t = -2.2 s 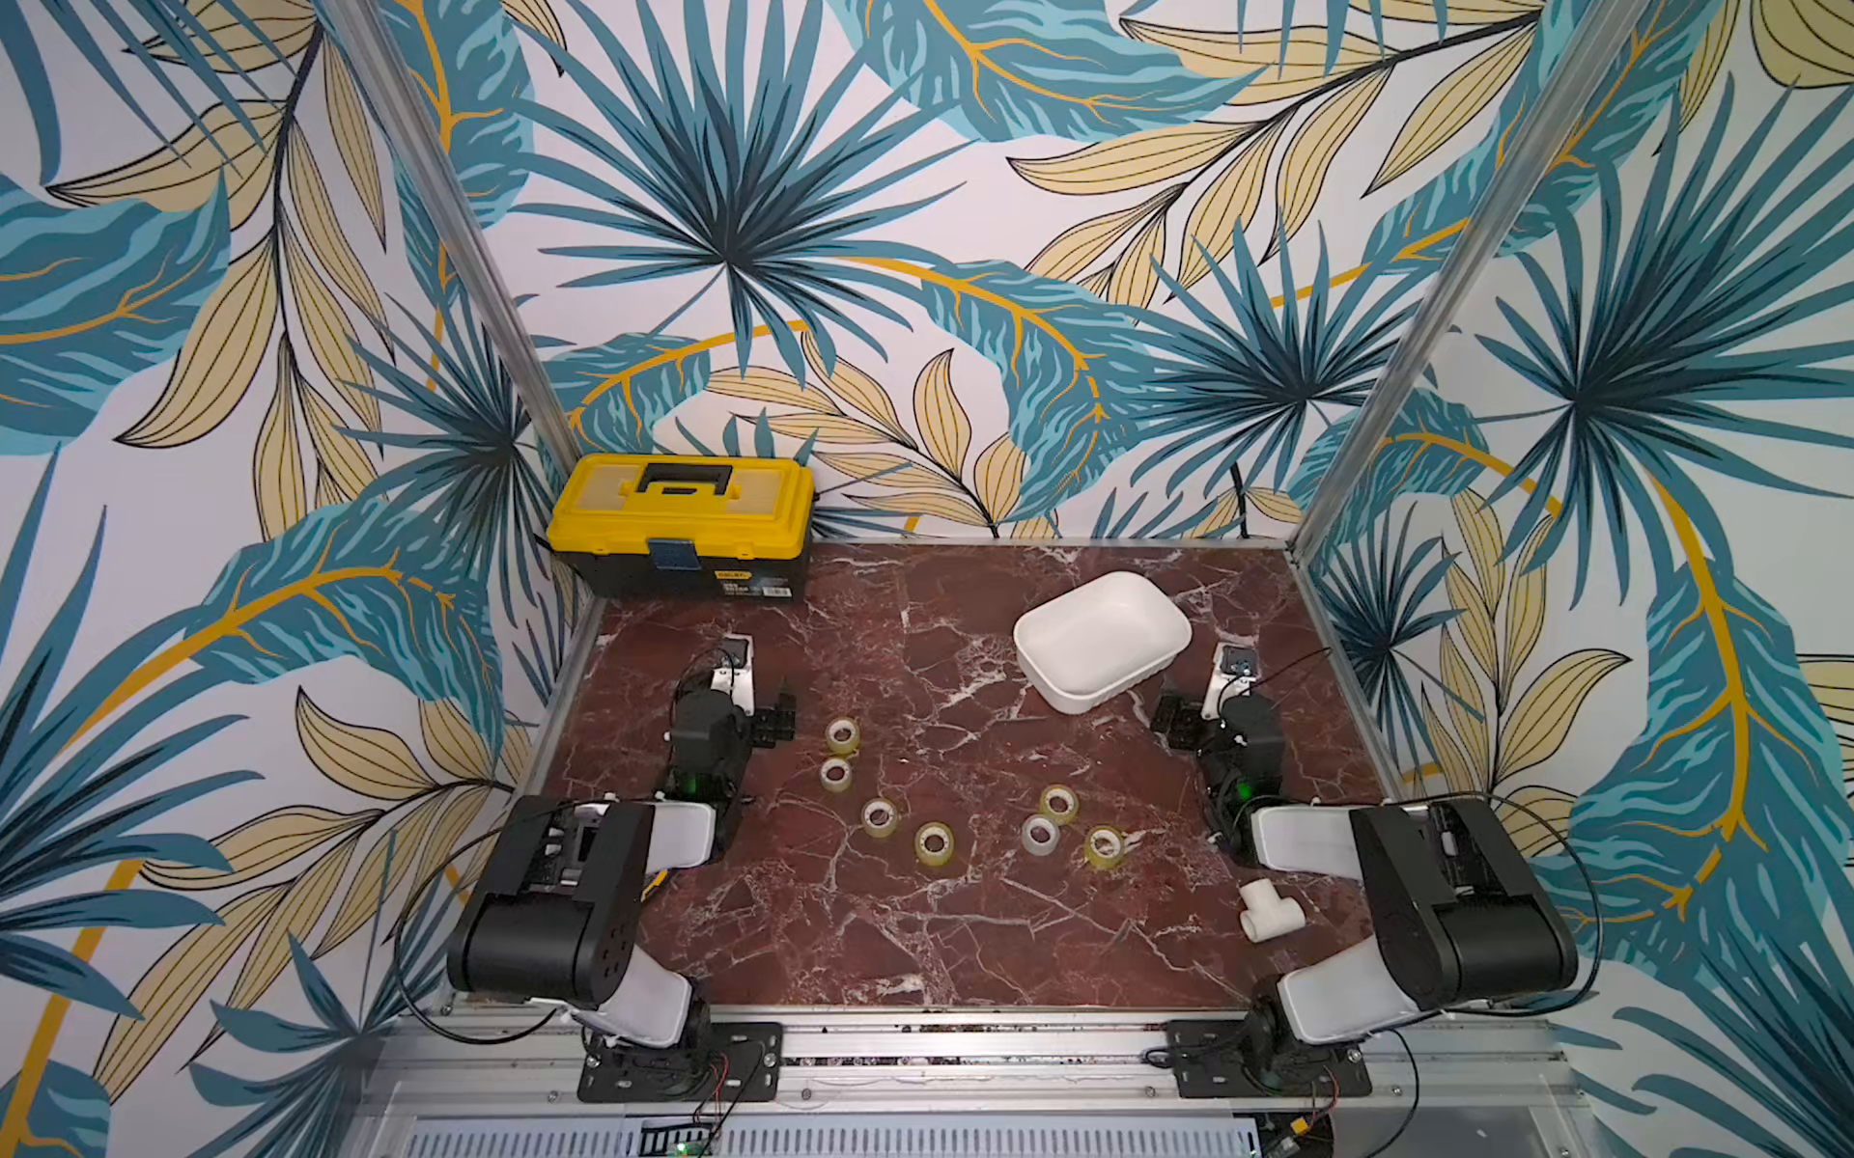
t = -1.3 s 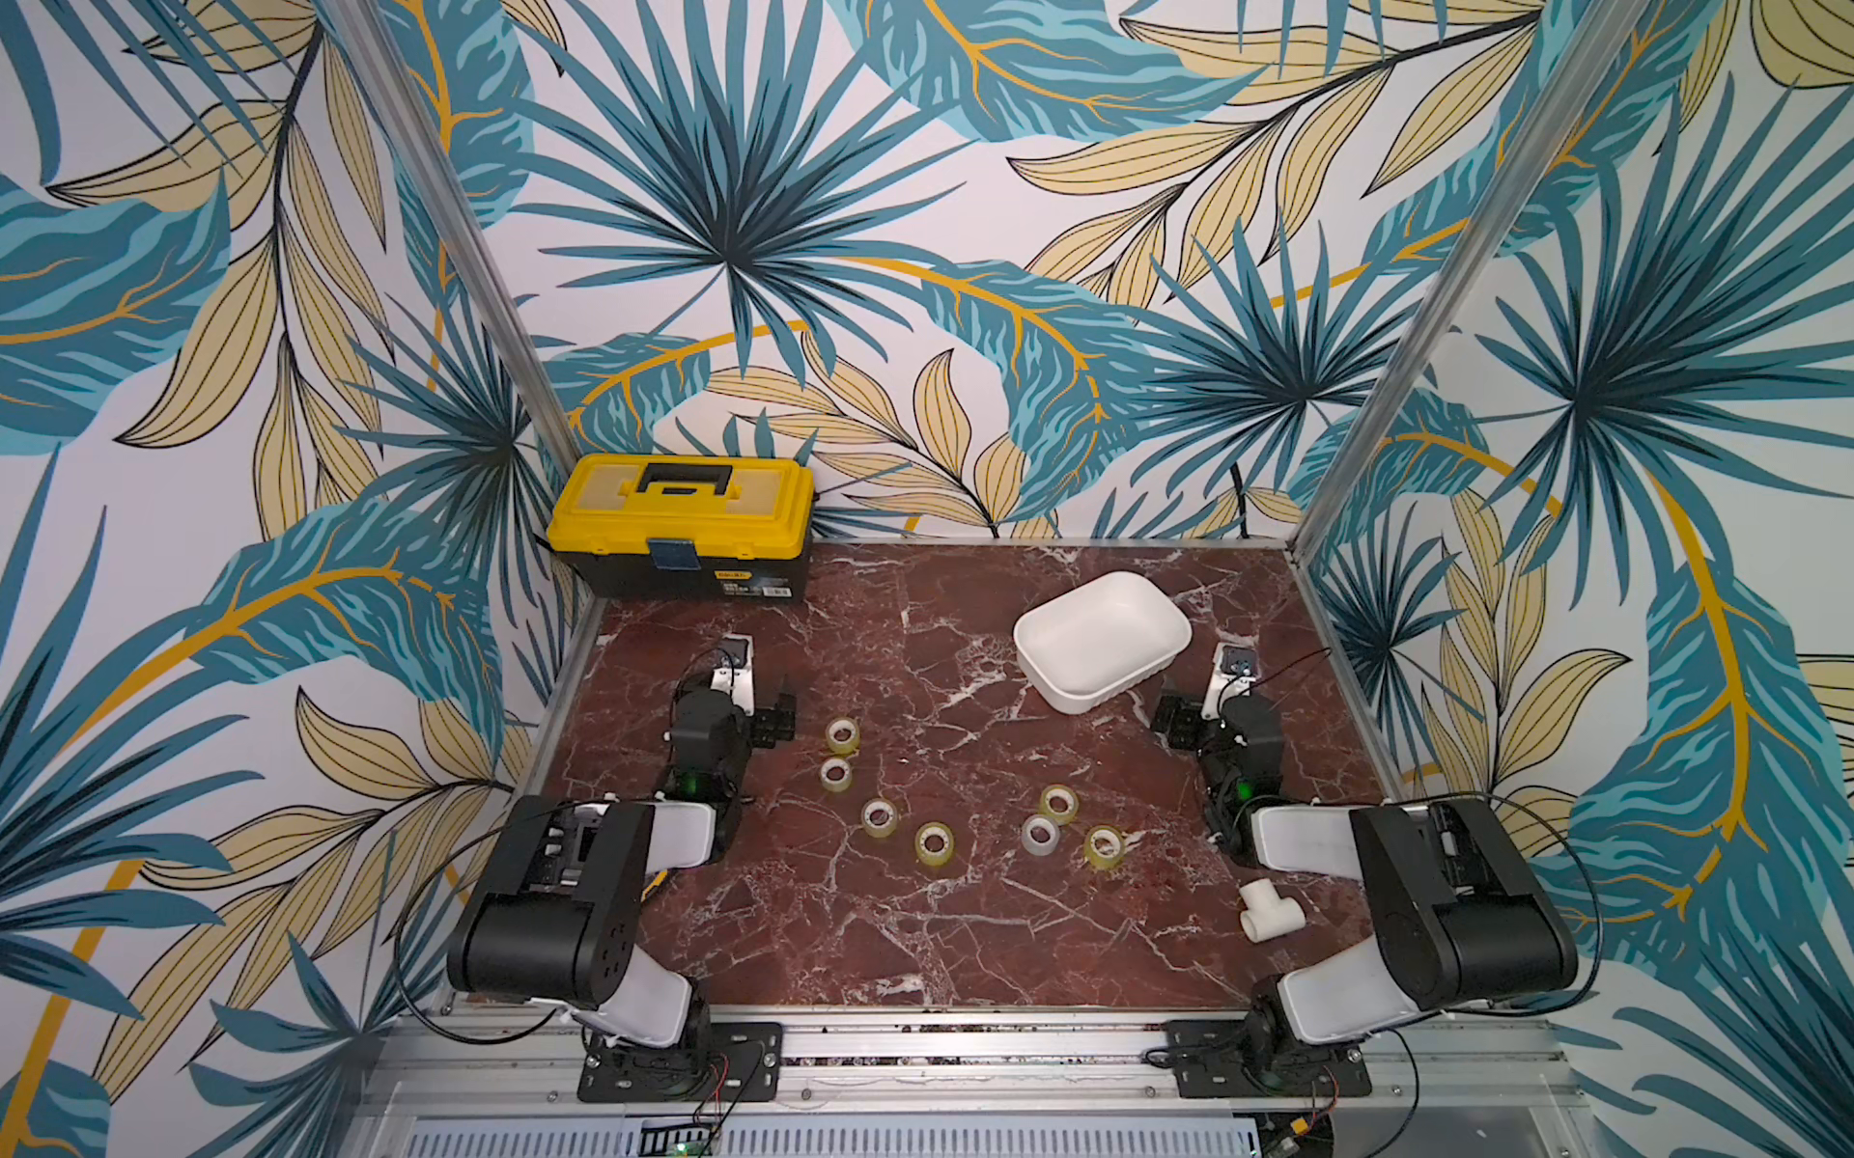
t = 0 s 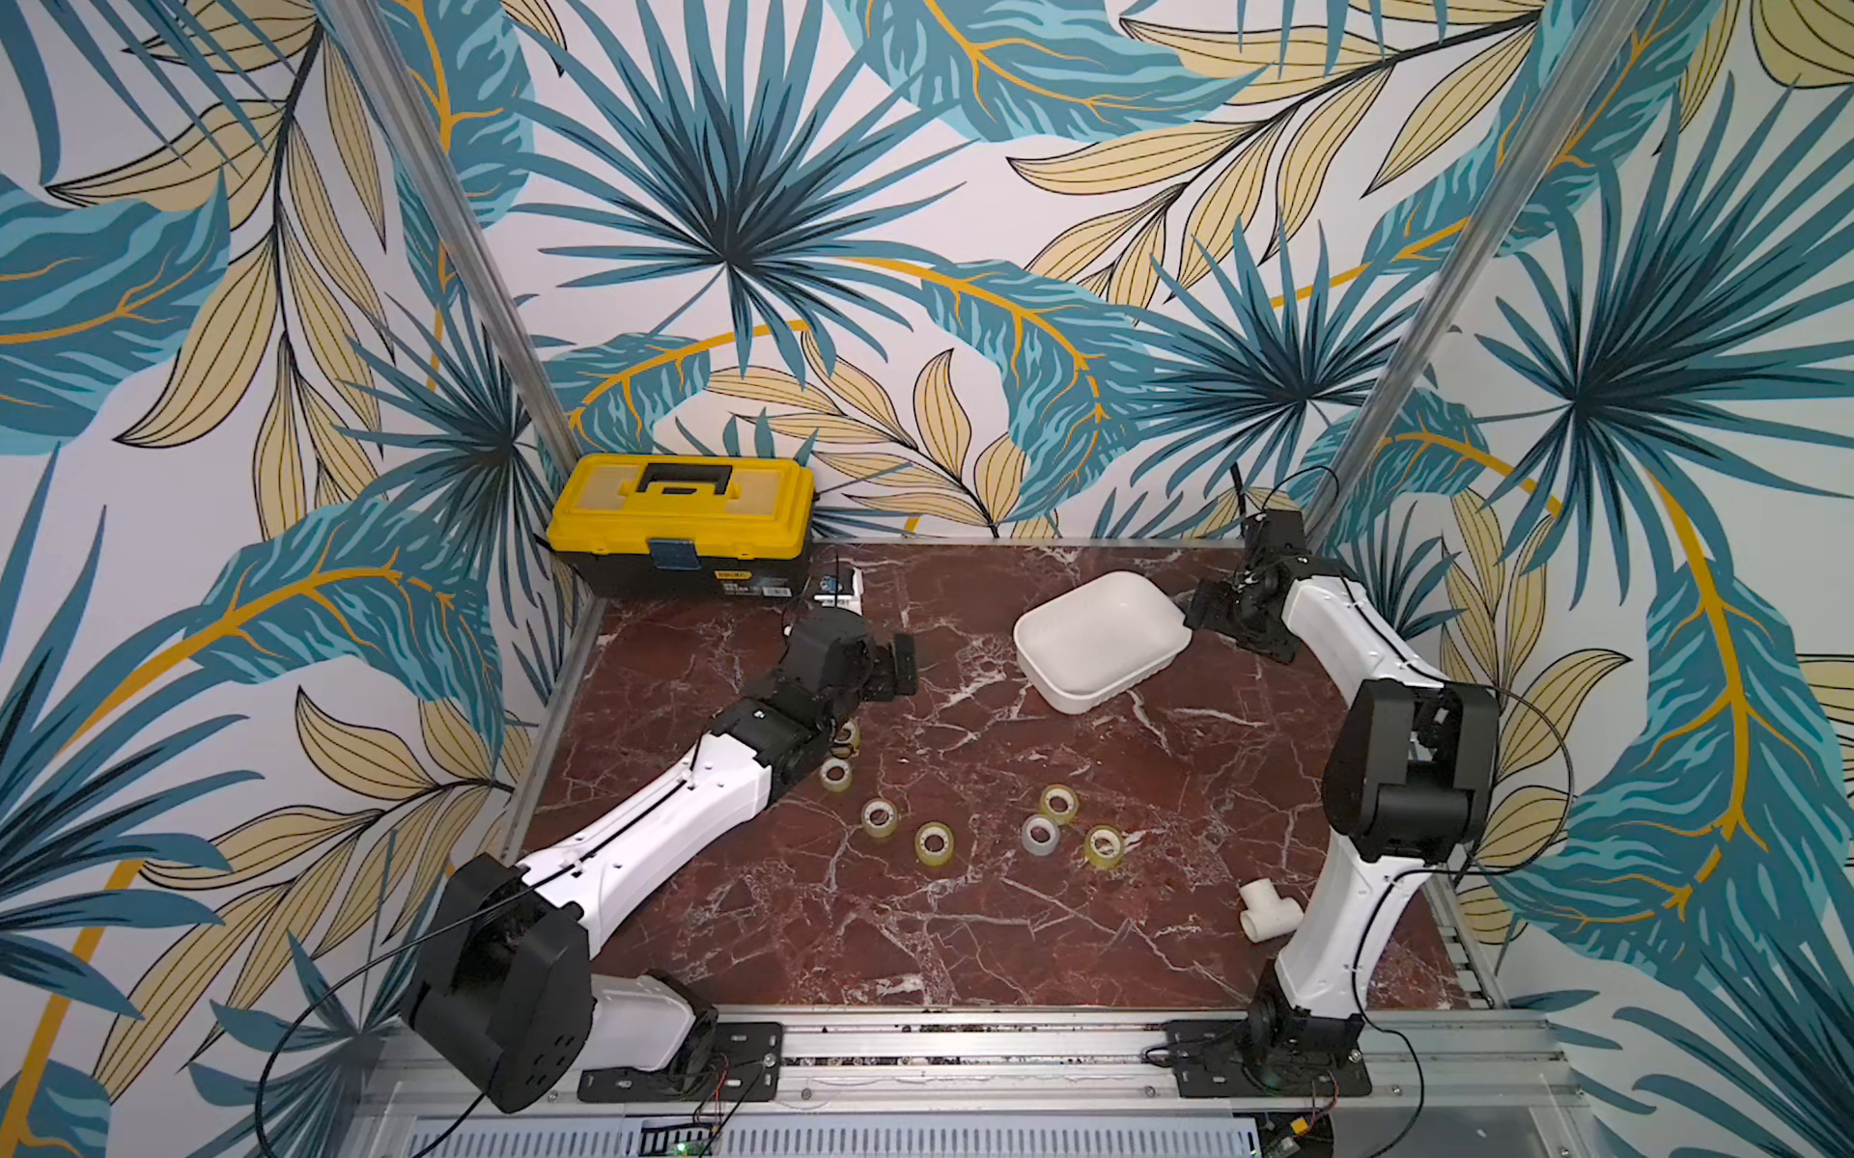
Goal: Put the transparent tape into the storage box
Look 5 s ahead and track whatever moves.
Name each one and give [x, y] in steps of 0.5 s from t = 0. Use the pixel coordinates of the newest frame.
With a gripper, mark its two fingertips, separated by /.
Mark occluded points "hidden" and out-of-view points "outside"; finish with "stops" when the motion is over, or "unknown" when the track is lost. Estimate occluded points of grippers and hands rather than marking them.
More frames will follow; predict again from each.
white storage box: [1101, 640] [1101, 640] [1099, 649] [1056, 676] [1001, 688] [975, 697] stops
robot's left gripper: [836, 637]/[911, 638] [874, 663]/[946, 662] [880, 659]/[952, 656] [899, 649]/[969, 648] [898, 642]/[970, 644] [877, 651]/[949, 653] [874, 658]/[945, 660] [860, 653]/[933, 655] [796, 652]/[874, 643] [805, 696]/[881, 694] [811, 703]/[886, 700]
robot's right gripper: [1195, 621]/[1259, 646] [1177, 626]/[1223, 642] [1176, 653]/[1180, 655] [1155, 683]/[1160, 686] [1088, 714]/[1091, 717] [1060, 725]/[1064, 729] [1043, 723]/[1058, 737] [1033, 693]/[1074, 719] [1084, 743]/[1126, 756] [1104, 828]/[1136, 836] [1097, 847]/[1129, 856]

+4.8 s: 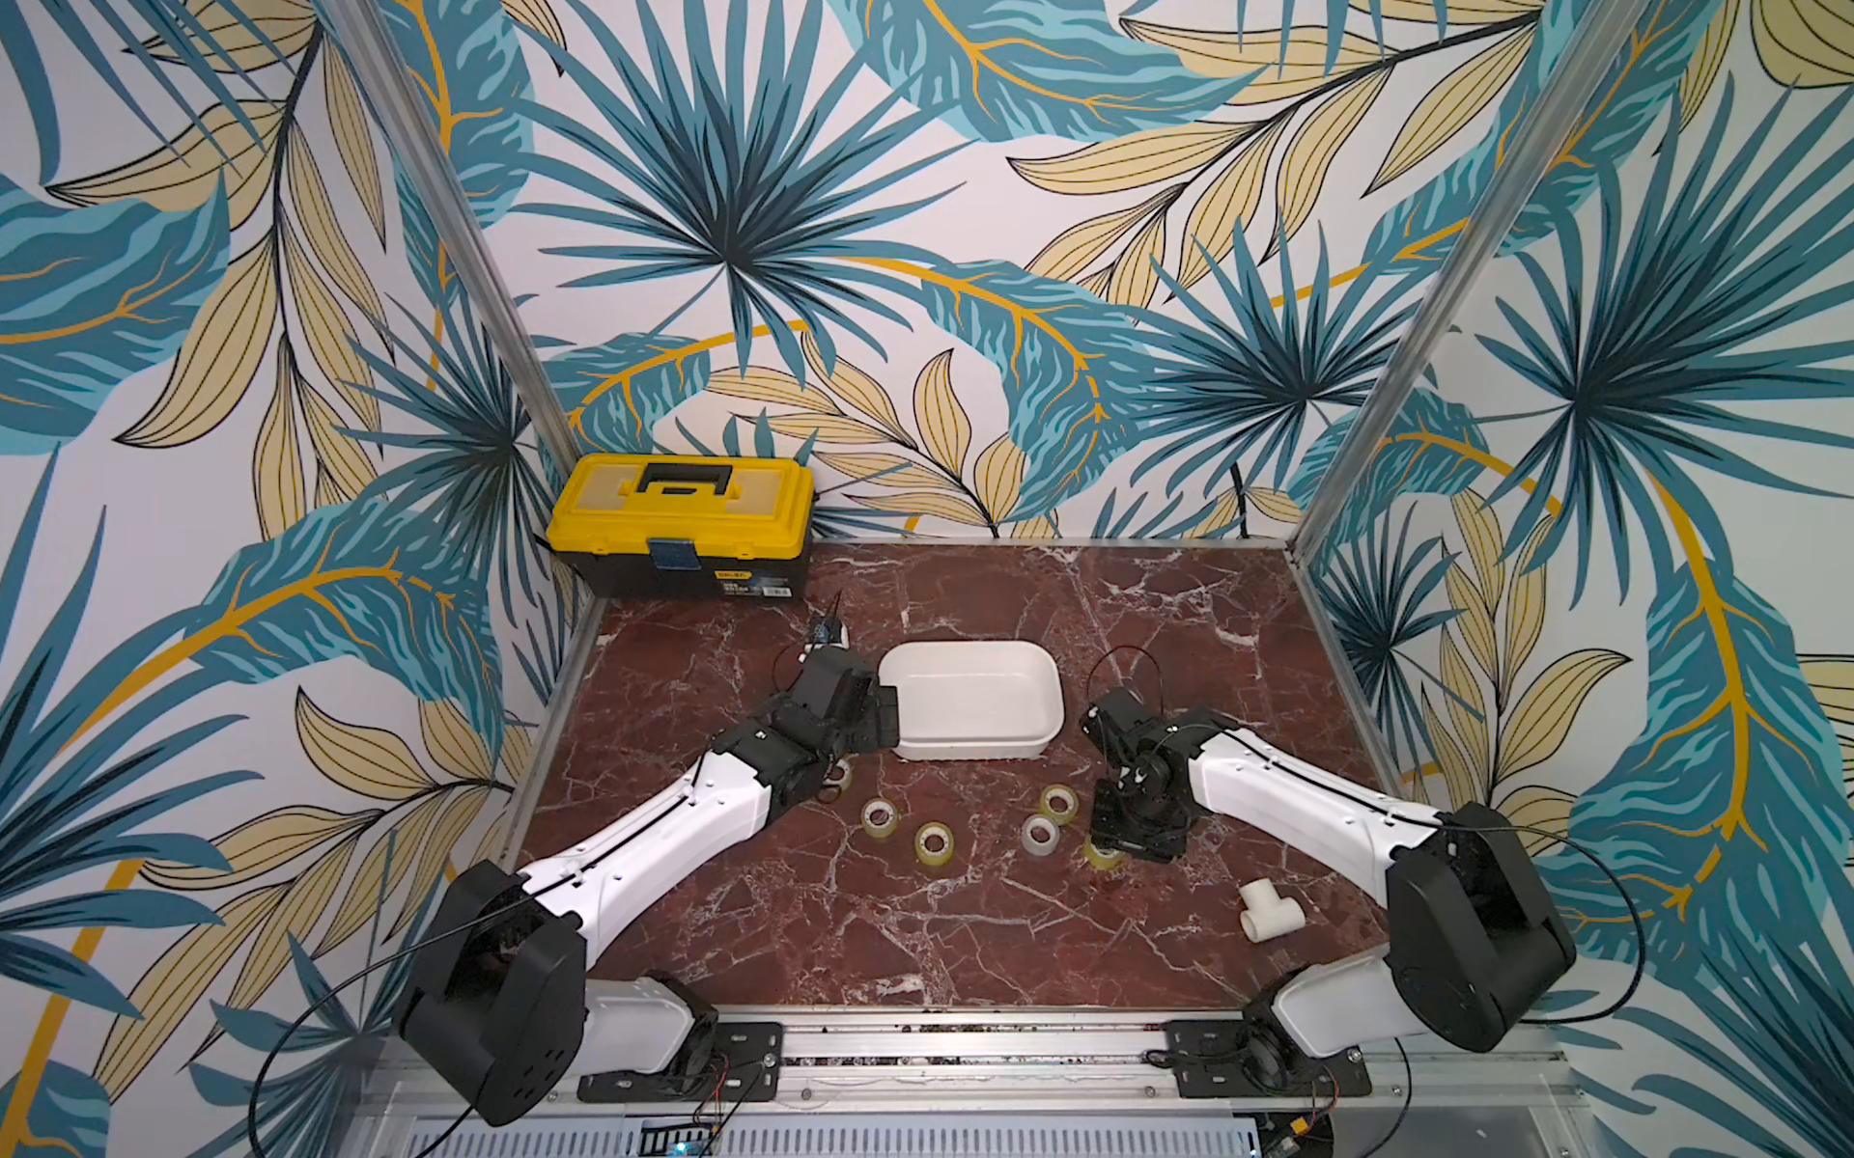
yellowish transparent tape roll: [1104, 848] [1102, 851] [1104, 851] [1106, 849] [1104, 829] [1083, 734] [1033, 671] [1011, 684] stops
robot's right gripper: [1101, 845]/[1134, 854] [1098, 850]/[1129, 859] [1102, 839]/[1131, 850] [1107, 842]/[1132, 851] [1117, 845]/[1126, 848] [1102, 729]/[1112, 731] [1031, 663]/[1040, 664] [1016, 684]/[1024, 683] [1015, 689]/[1022, 687] [1009, 686]/[1025, 684] [999, 677]/[1023, 674]

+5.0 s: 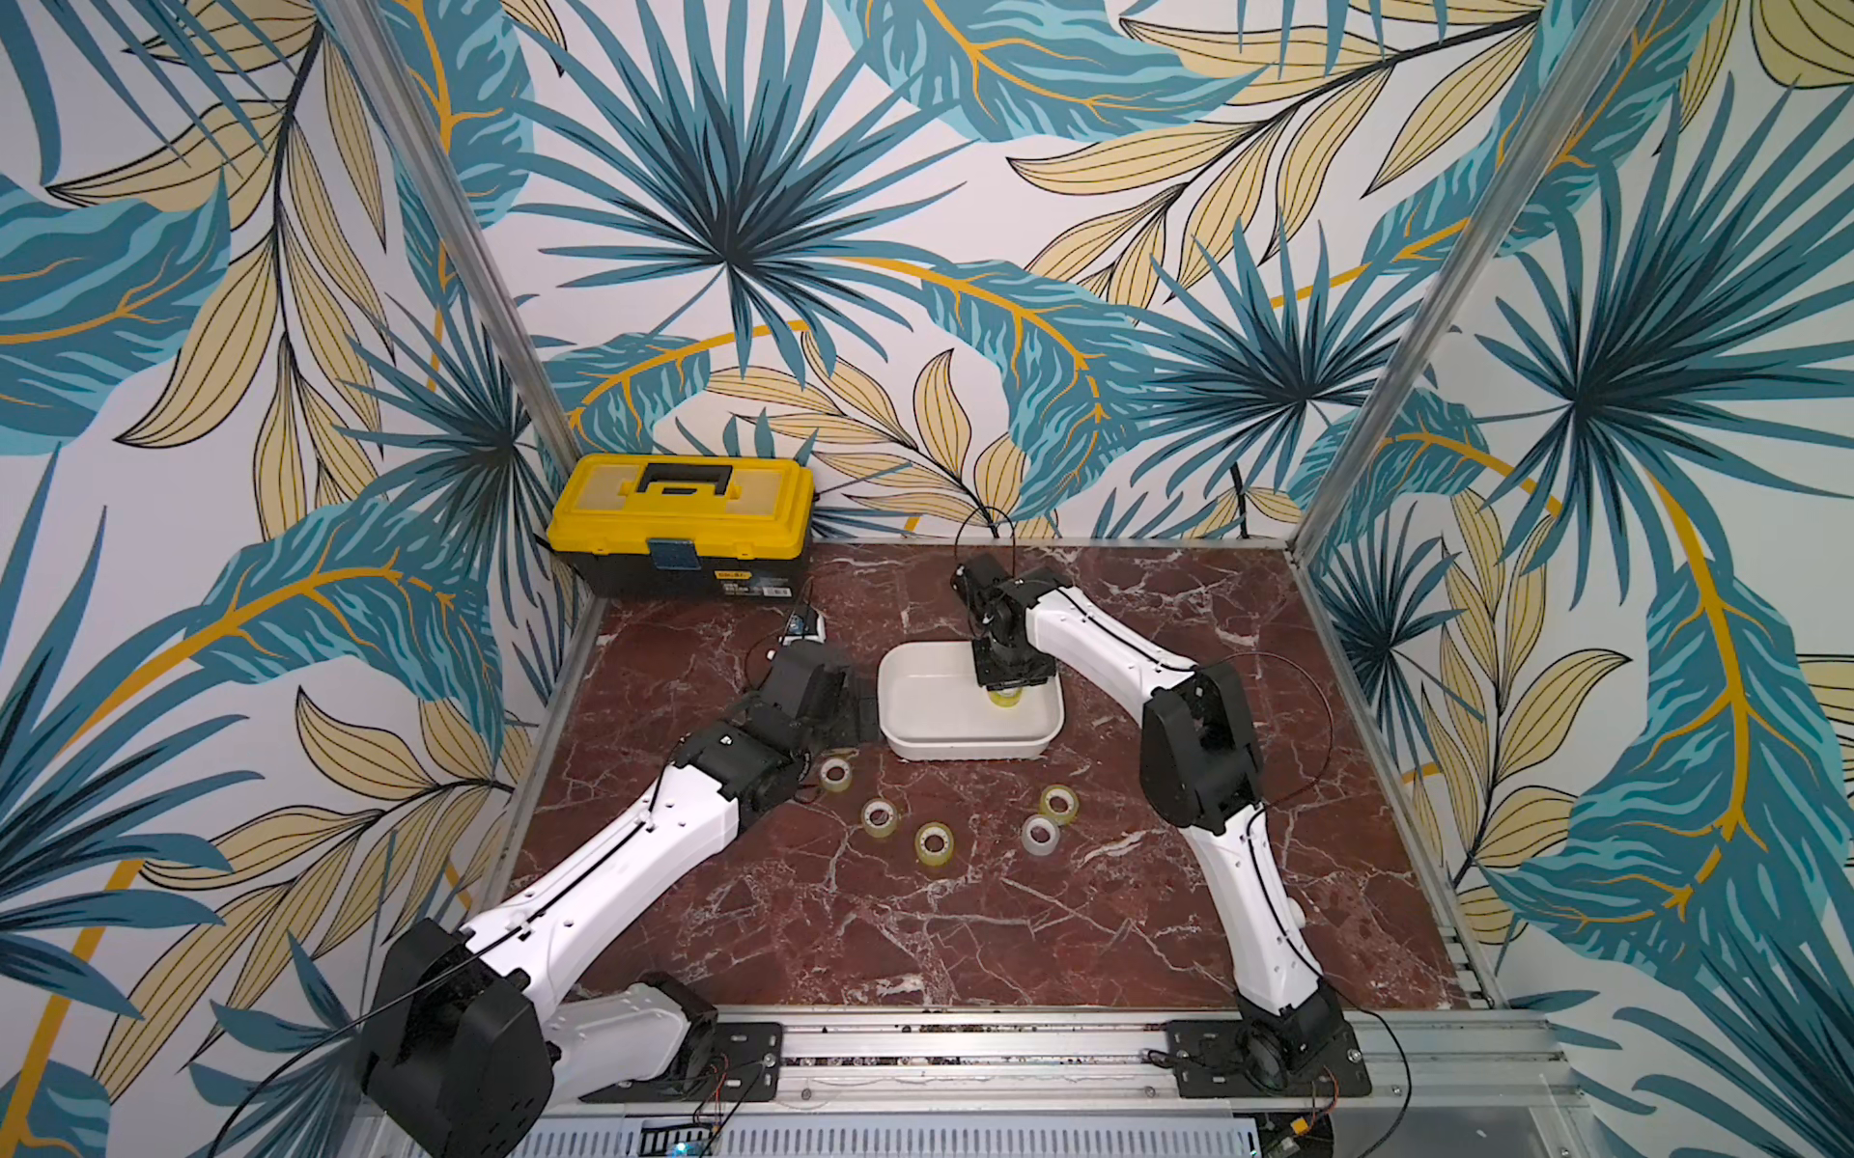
yellowish transparent tape roll: [843, 735] [843, 735] [843, 735] [843, 735] [845, 738] [850, 744] [852, 744] hidden hidden hidden [944, 706]
robot's left gripper: [786, 694]/[864, 691] [772, 741]/[838, 727] [782, 732]/[841, 719] [796, 735]/[840, 723] [812, 729]/[844, 720] [811, 741]/[847, 730] [807, 747]/[847, 736] [813, 755]/[845, 747] [821, 750]/[828, 748] [852, 634]/[860, 634] [934, 701]/[941, 702]
robot's right gripper: [1000, 681]/[1024, 677] [1013, 623]/[1040, 622] [1019, 650]/[1046, 648] [1019, 650]/[1045, 649] [1019, 650]/[1045, 649] [1019, 650]/[1045, 649] [1019, 650]/[1045, 649] [1019, 650]/[1044, 649] [1018, 650]/[1045, 649] [998, 650]/[1074, 646] [1022, 655]/[1099, 653]

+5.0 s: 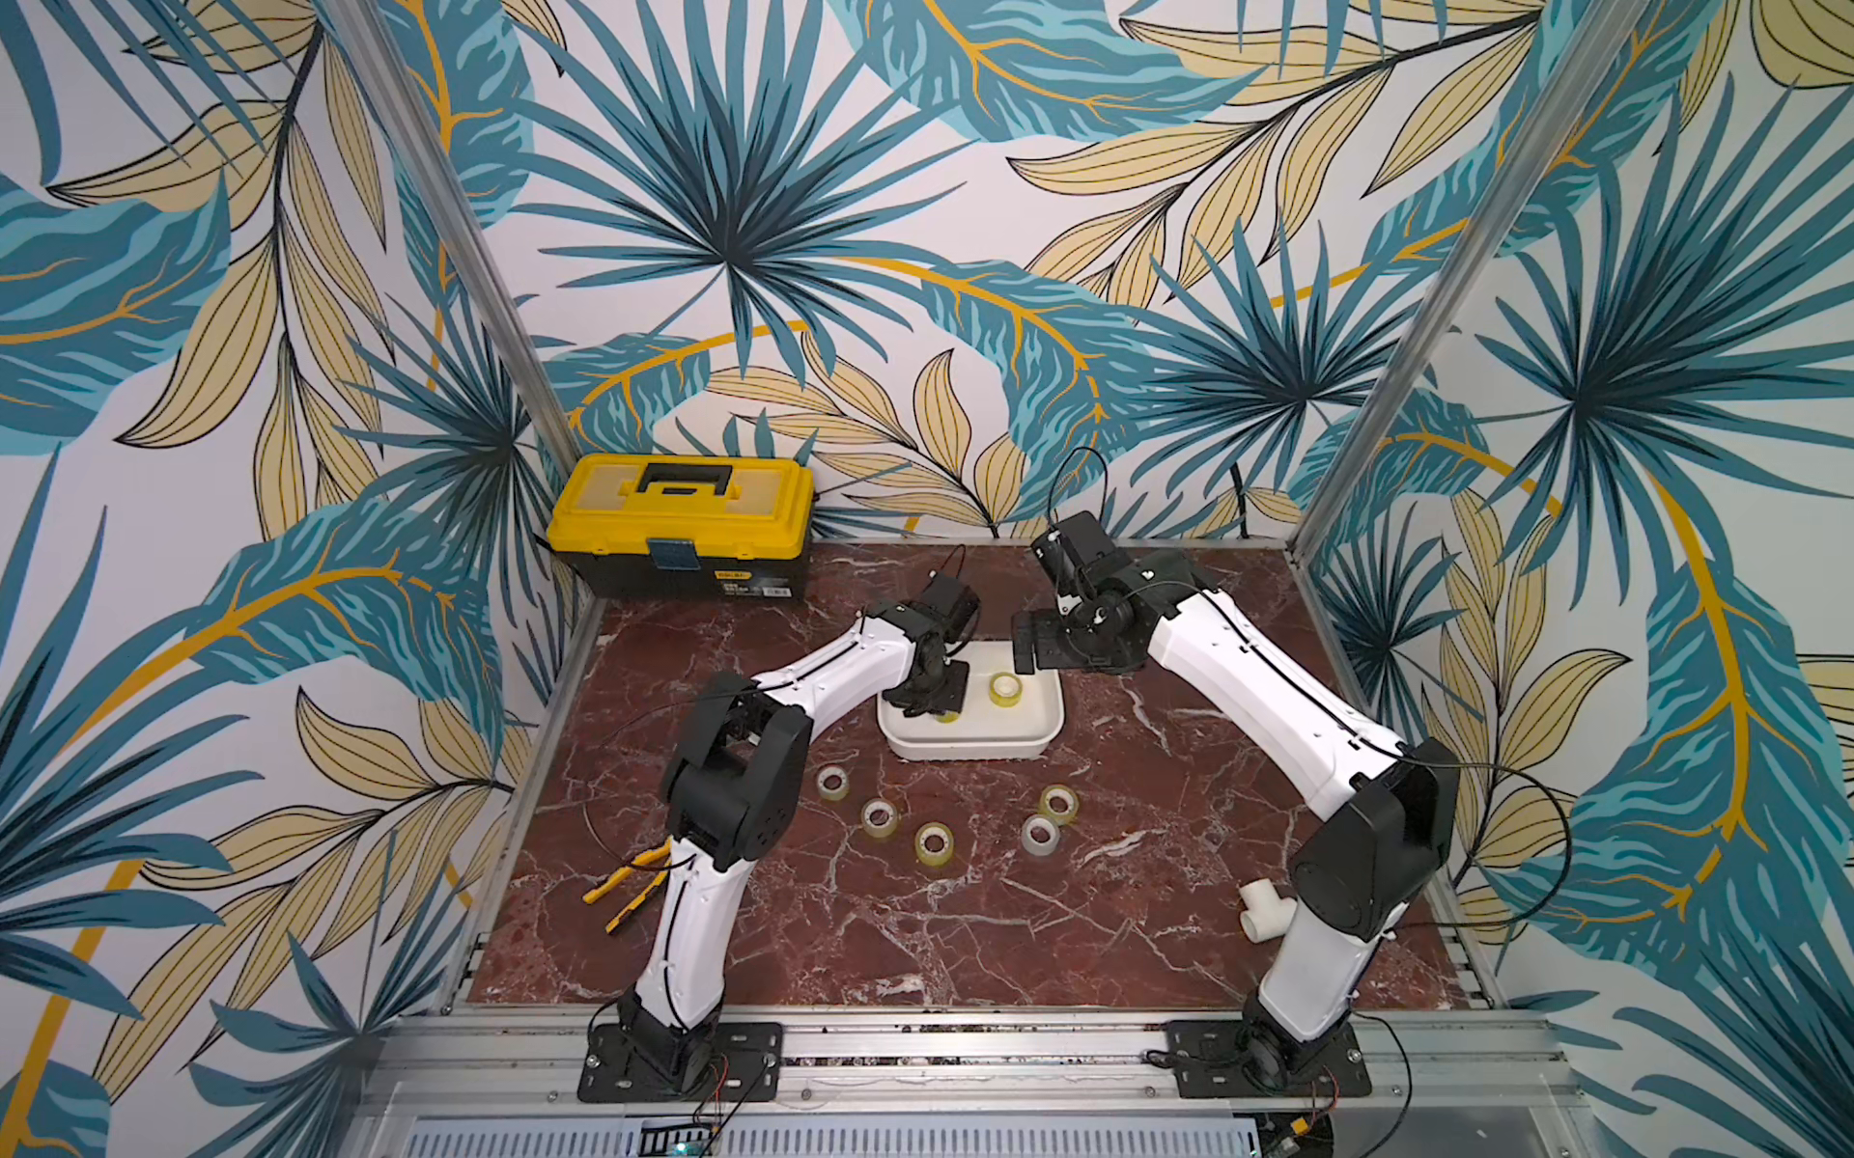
yellowish transparent tape roll: [1057, 805] [1057, 805] [1057, 805] [1057, 805] [1057, 805] [1057, 805] [1057, 805] [1060, 805] [1069, 794] [1059, 709] [1018, 711]
robot's left gripper: [934, 701]/[941, 702] [954, 673]/[960, 674] [959, 689]/[966, 689] [956, 686]/[978, 687] [915, 634]/[964, 634] [814, 656]/[890, 648] [796, 687]/[873, 676] [795, 691]/[872, 679] [786, 709]/[862, 697] [783, 745]/[857, 729] [787, 755]/[859, 736]
robot's right gripper: [1022, 655]/[1098, 653] [1035, 670]/[1111, 669] [1040, 683]/[1116, 681] [1041, 691]/[1117, 688] [1062, 735]/[1131, 735] [1064, 782]/[1111, 786] [1057, 800]/[1100, 805] [1065, 807]/[1088, 810] [1087, 795]/[1097, 797] [1064, 694]/[1073, 694] [1028, 713]/[1036, 711]

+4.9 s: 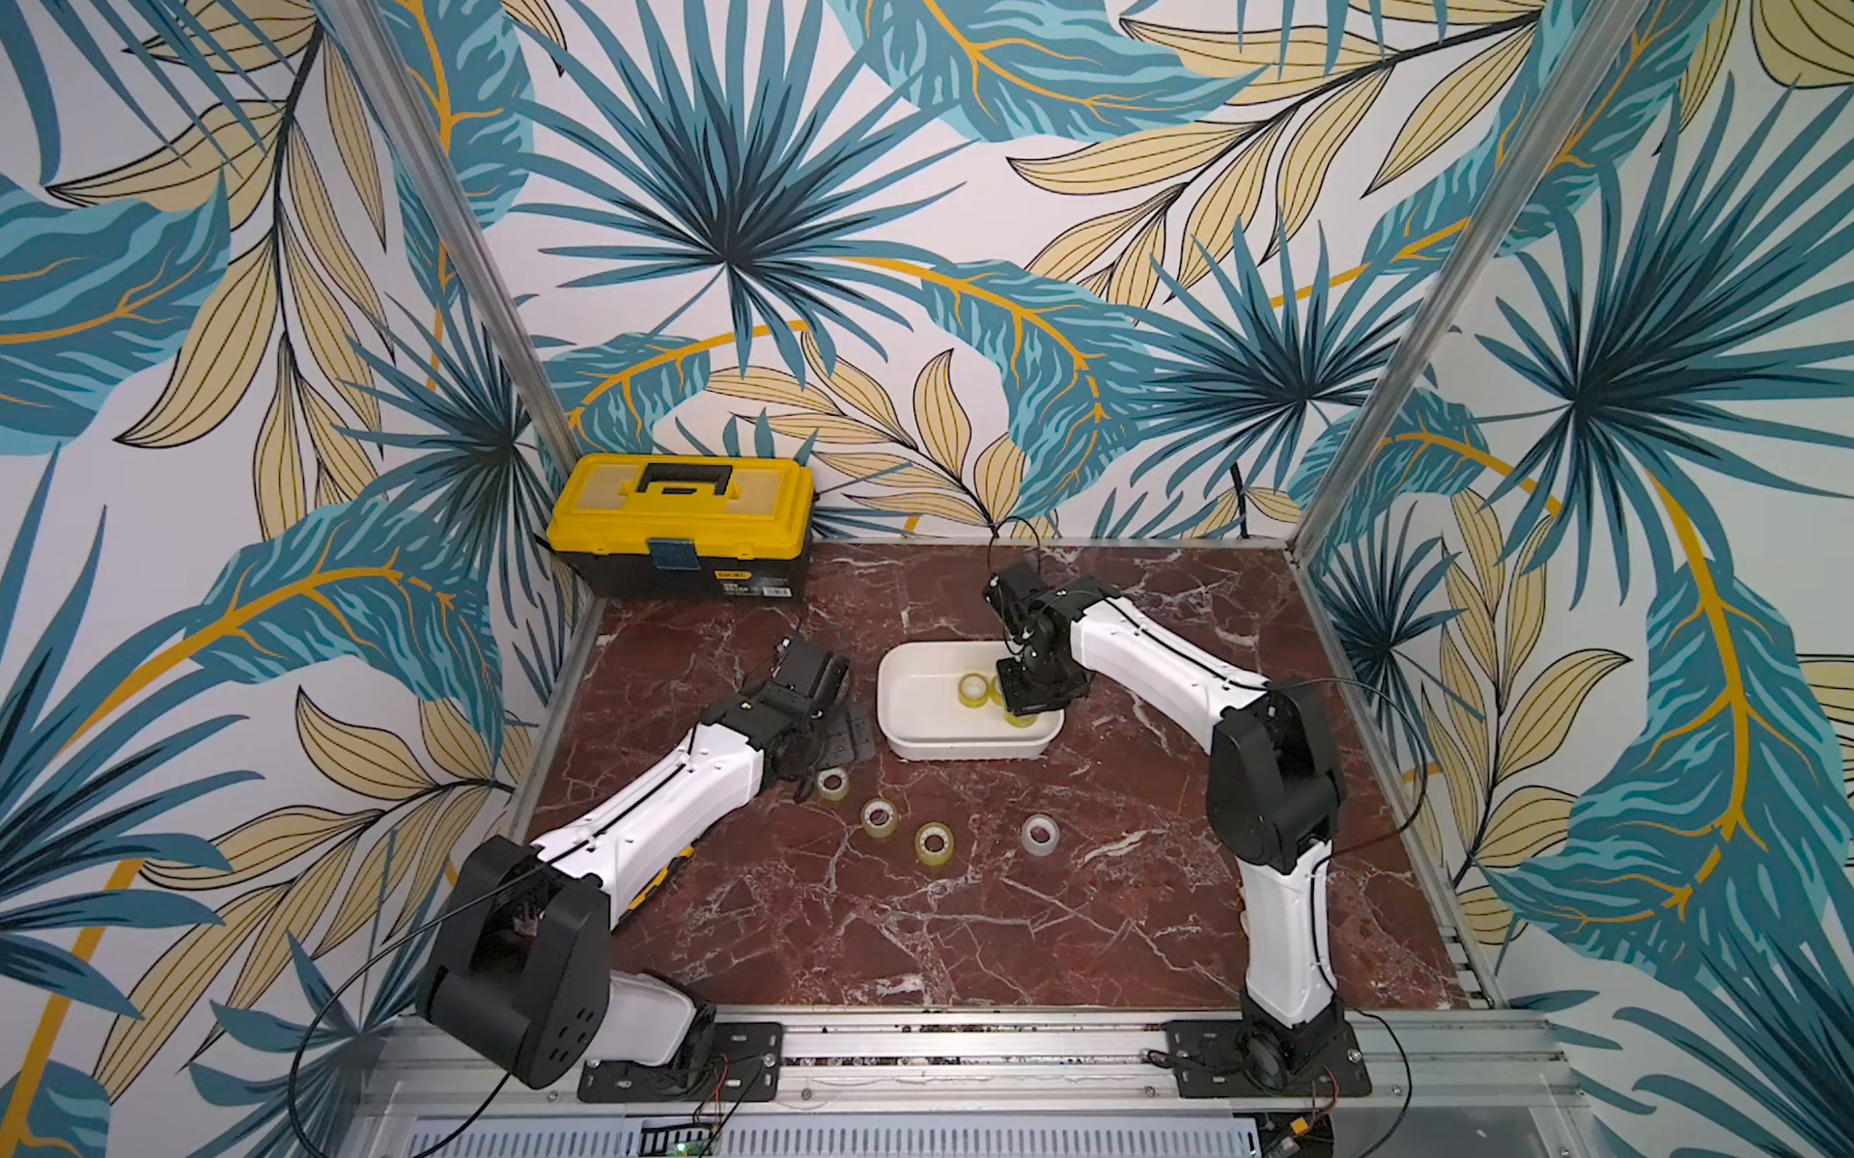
robot's left gripper: [787, 755]/[859, 736] [789, 757]/[861, 739] [788, 754]/[861, 737] [779, 765]/[847, 744] [784, 788]/[837, 768] [782, 800]/[833, 780] [799, 783]/[827, 773] [823, 785]/[828, 783] [815, 791]/[821, 790] [836, 677]/[841, 677] [911, 686]/[916, 686]
robot's right gripper: [1029, 707]/[1037, 706] [1023, 730]/[1032, 728] [1017, 726]/[1033, 722] [1002, 672]/[1024, 668] [1015, 634]/[1040, 632] [1016, 644]/[1041, 643] [1015, 648]/[1039, 646] [1015, 648]/[1040, 647] [1015, 649]/[1040, 647] [1004, 668]/[1071, 662] [1007, 672]/[1082, 666]

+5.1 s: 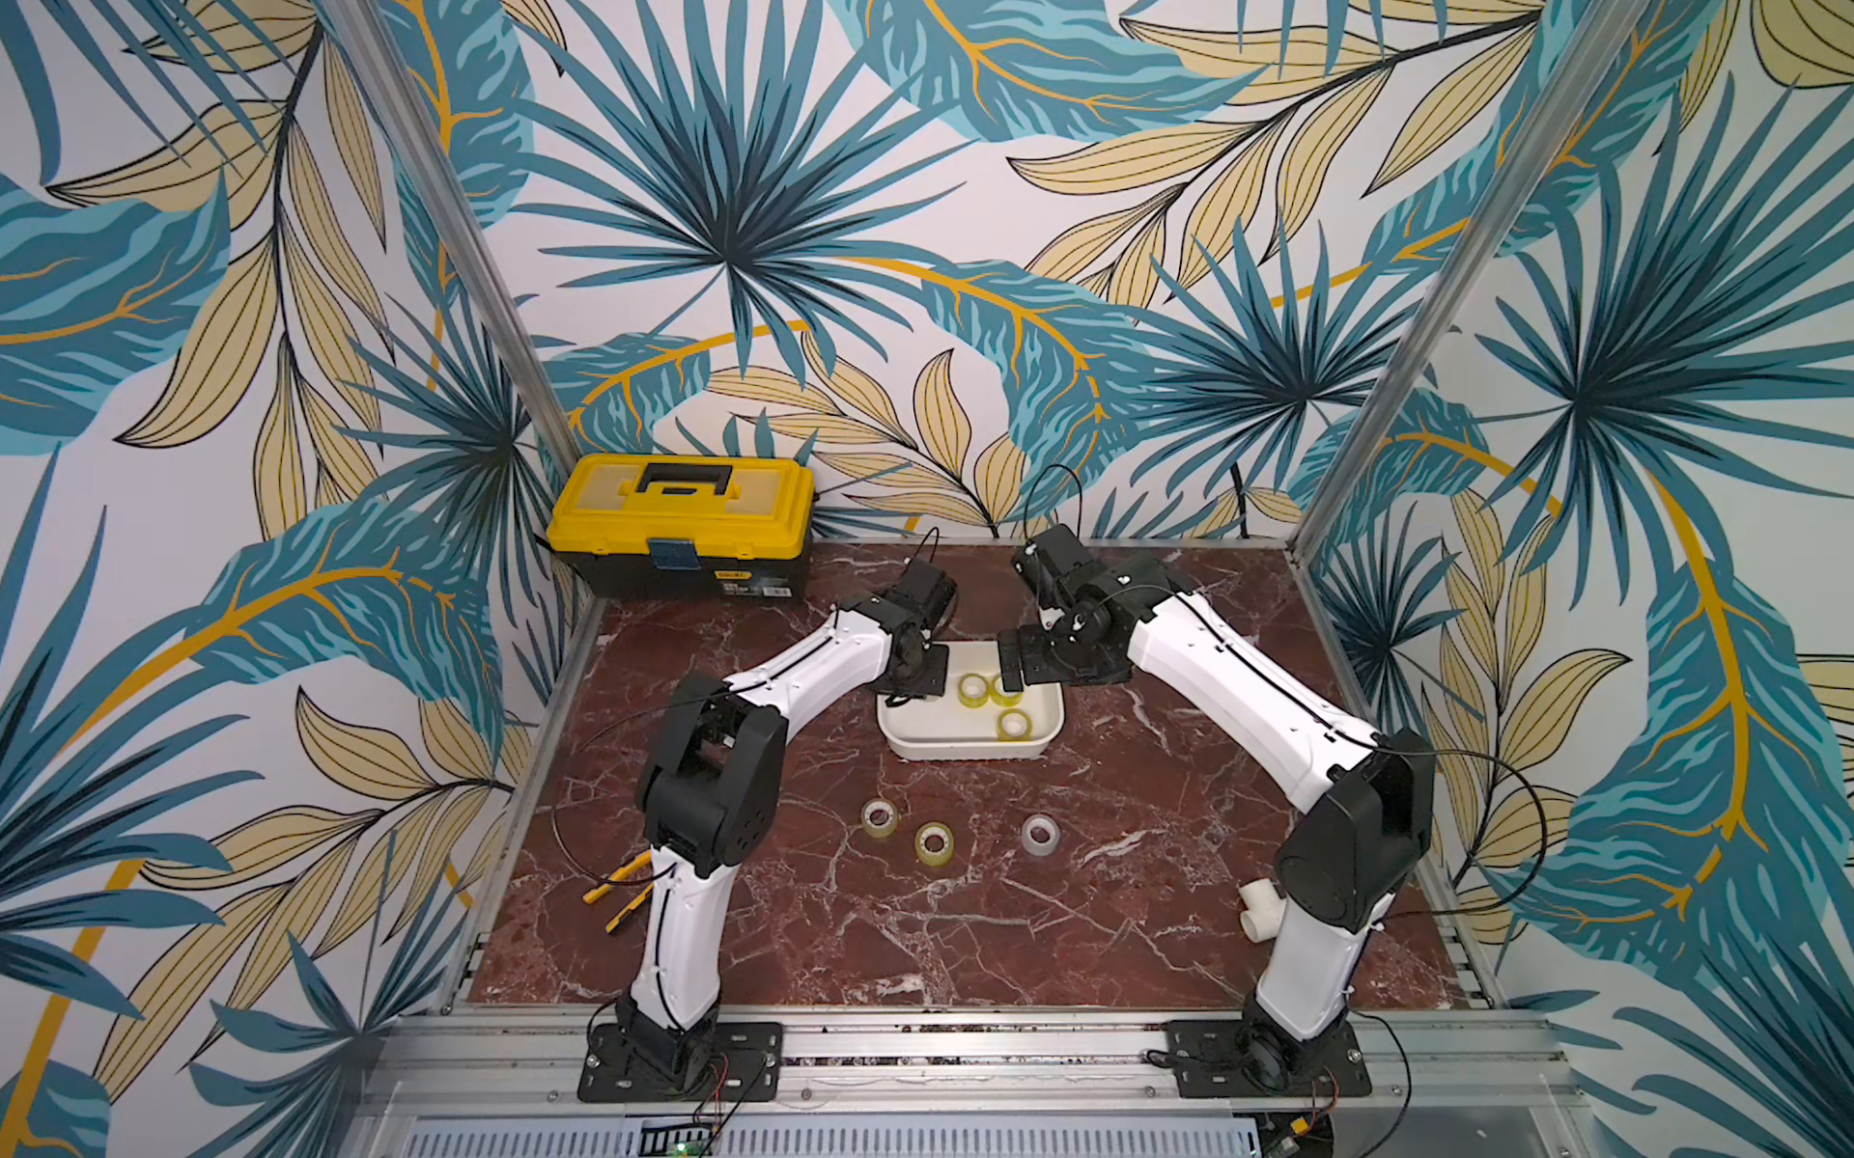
robot's left gripper: [916, 685]/[921, 685] [923, 694]/[928, 694] [931, 691]/[936, 692] [920, 688]/[949, 690] [859, 612]/[935, 609] [803, 674]/[883, 664] [799, 684]/[878, 673] [792, 695]/[871, 682] [782, 697]/[862, 684] [770, 711]/[850, 696] [772, 711]/[851, 696]
robot's right gripper: [1011, 675]/[1086, 669] [1015, 686]/[1090, 680] [1016, 686]/[1091, 681] [1016, 687]/[1091, 682] [1037, 749]/[1112, 744] [1042, 800]/[1095, 799] [1039, 827]/[1086, 826] [1034, 826]/[1062, 825] [1050, 816]/[1051, 816] [1033, 795]/[1062, 793] [1024, 823]/[1054, 820]

